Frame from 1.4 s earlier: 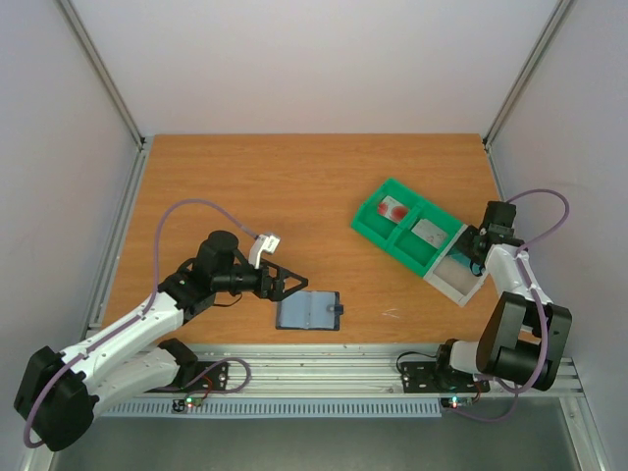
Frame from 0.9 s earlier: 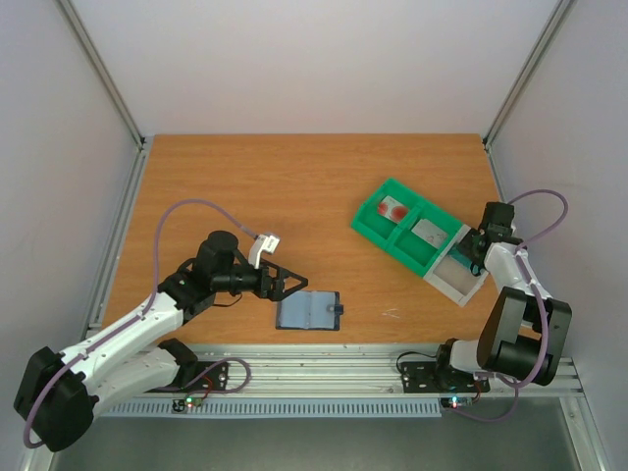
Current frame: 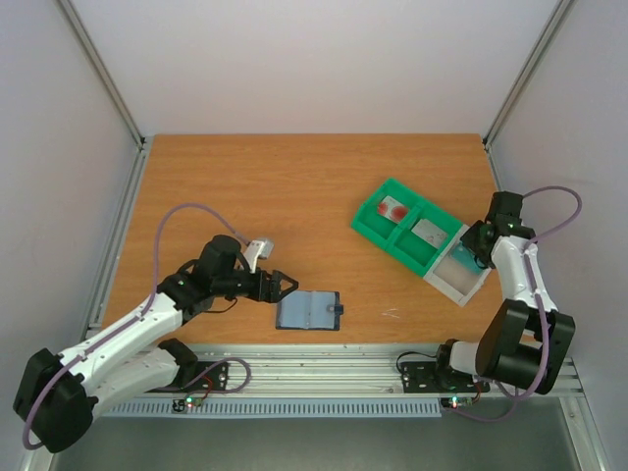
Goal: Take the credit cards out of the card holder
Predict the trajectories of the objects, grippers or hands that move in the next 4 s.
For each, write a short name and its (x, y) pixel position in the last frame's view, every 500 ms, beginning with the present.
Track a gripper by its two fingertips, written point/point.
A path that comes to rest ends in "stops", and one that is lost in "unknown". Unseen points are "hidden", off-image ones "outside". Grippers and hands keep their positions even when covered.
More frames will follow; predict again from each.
open blue-grey card holder: (309, 310) (309, 310) (311, 311) (312, 311) (306, 312) (310, 305) (312, 294) (311, 285) (312, 285)
robot's left gripper: (277, 279)/(298, 286) (279, 296)/(295, 297) (283, 300)/(297, 300) (293, 300)/(298, 299) (298, 304)/(298, 304) (295, 298)/(301, 296) (268, 275)/(297, 275) (254, 260)/(286, 264) (236, 235)/(271, 243)
robot's right gripper: (472, 240)/(482, 244) (445, 235)/(456, 239) (392, 255)/(404, 257) (341, 298)/(353, 295) (332, 302)/(337, 302) (338, 296)/(338, 296) (340, 276)/(340, 276) (333, 269)/(357, 266) (349, 256)/(387, 246)

